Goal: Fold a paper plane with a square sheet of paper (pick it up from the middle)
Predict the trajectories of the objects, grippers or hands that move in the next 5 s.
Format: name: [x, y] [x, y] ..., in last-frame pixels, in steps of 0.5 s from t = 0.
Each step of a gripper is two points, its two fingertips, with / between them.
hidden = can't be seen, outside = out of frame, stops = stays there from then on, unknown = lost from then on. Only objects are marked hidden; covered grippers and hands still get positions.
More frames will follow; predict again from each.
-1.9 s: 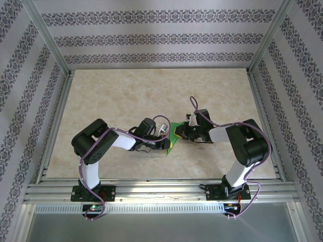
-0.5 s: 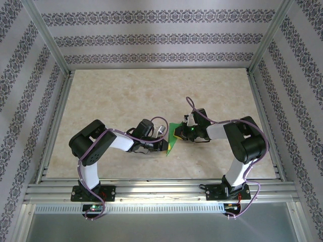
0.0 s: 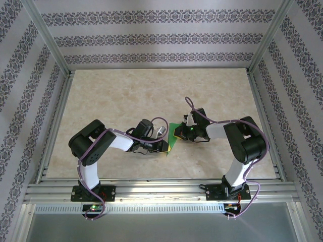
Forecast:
robot's left gripper: [169, 150]/[170, 150] [167, 153]/[168, 153] [167, 154]/[167, 154] [163, 154]/[164, 154] [177, 141]/[177, 141] [176, 145]/[176, 145] [173, 150]/[173, 150] [169, 155]/[169, 155] [167, 154]/[167, 154] [176, 143]/[176, 143] [174, 145]/[174, 145]

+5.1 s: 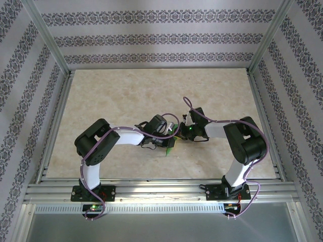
robot's right gripper: [174, 135]/[174, 135] [175, 134]/[177, 135] [173, 133]/[174, 133] [175, 136]/[176, 136] [175, 136]/[176, 136] [175, 135]/[175, 135] [178, 133]/[178, 134] [189, 126]/[189, 127] [180, 128]/[181, 128] [174, 133]/[174, 133] [178, 136]/[178, 136]

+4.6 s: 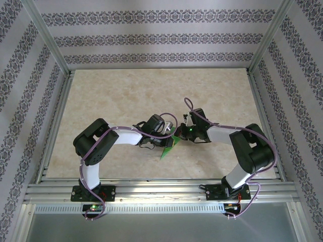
robot's left gripper: [173, 144]/[173, 144] [173, 144]/[173, 144] [172, 145]/[172, 145] [172, 145]/[172, 145] [172, 145]/[172, 145] [177, 140]/[178, 140] [176, 146]/[176, 146] [173, 148]/[173, 148] [169, 149]/[170, 149] [167, 150]/[167, 150] [167, 150]/[167, 150]
robot's right gripper: [174, 134]/[174, 134] [180, 134]/[180, 134] [187, 124]/[187, 124] [179, 132]/[179, 132] [181, 136]/[181, 136] [181, 135]/[181, 135] [181, 135]/[181, 135] [181, 135]/[181, 135] [181, 135]/[181, 135] [181, 135]/[181, 135] [172, 141]/[172, 141]

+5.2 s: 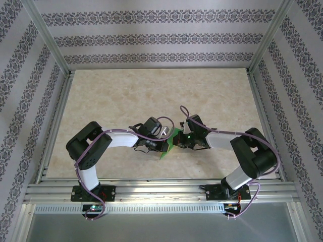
green folded paper: [172, 140] [172, 140] [172, 140] [172, 140] [173, 141] [173, 141] [174, 140] [170, 138] [163, 135] stops
robot's left gripper: [167, 150]/[167, 150] [168, 150]/[168, 150] [167, 150]/[168, 150] [163, 140]/[166, 139] [164, 146]/[168, 145] [166, 147]/[169, 146] [170, 145]/[170, 145] [164, 137]/[164, 137] [159, 139]/[159, 139] [159, 139]/[159, 139] [159, 140]/[162, 140]
robot's right gripper: [172, 143]/[172, 143] [176, 142]/[176, 142] [181, 134]/[181, 135] [183, 139]/[184, 140] [181, 141]/[183, 142] [181, 142]/[182, 143] [180, 143]/[182, 144] [173, 133]/[177, 136] [166, 133]/[170, 136] [166, 136]/[167, 137] [166, 137]/[167, 138]

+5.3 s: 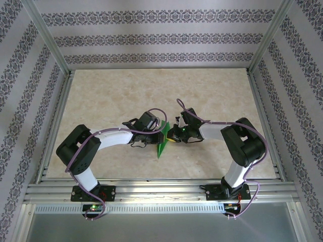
green folded paper: [163, 136] [162, 136] [162, 136] [162, 136] [162, 136] [161, 135] [156, 130] [154, 129] stops
robot's left gripper: [159, 140]/[162, 140] [160, 141]/[163, 141] [160, 142]/[162, 142] [161, 143]/[163, 143] [162, 142]/[163, 142] [159, 142]/[160, 142] [154, 132]/[155, 132] [151, 135]/[152, 135] [149, 135]/[152, 135] [147, 134]/[152, 134] [149, 132]/[155, 132]
robot's right gripper: [167, 138]/[167, 138] [167, 138]/[167, 138] [167, 138]/[167, 138] [166, 137]/[167, 138] [167, 137]/[167, 137] [168, 132]/[171, 134] [179, 131]/[182, 134] [180, 132]/[182, 134] [180, 131]/[182, 133] [181, 131]/[185, 134] [192, 124]/[200, 127]

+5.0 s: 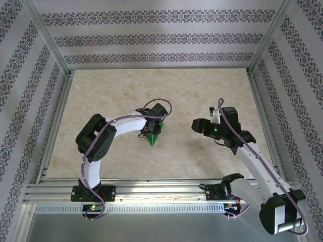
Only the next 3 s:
robot's left gripper: [149, 132]/[155, 132] [150, 132]/[157, 131] [150, 125]/[158, 125] [138, 122]/[147, 120] [100, 121]/[118, 117] [96, 118]/[114, 119] [94, 114]/[112, 114]
robot's right gripper: [192, 124]/[200, 127] [196, 124]/[205, 128] [198, 125]/[211, 130] [204, 123]/[220, 128] [212, 120]/[230, 121] [206, 116]/[223, 116] [212, 108]/[229, 109]

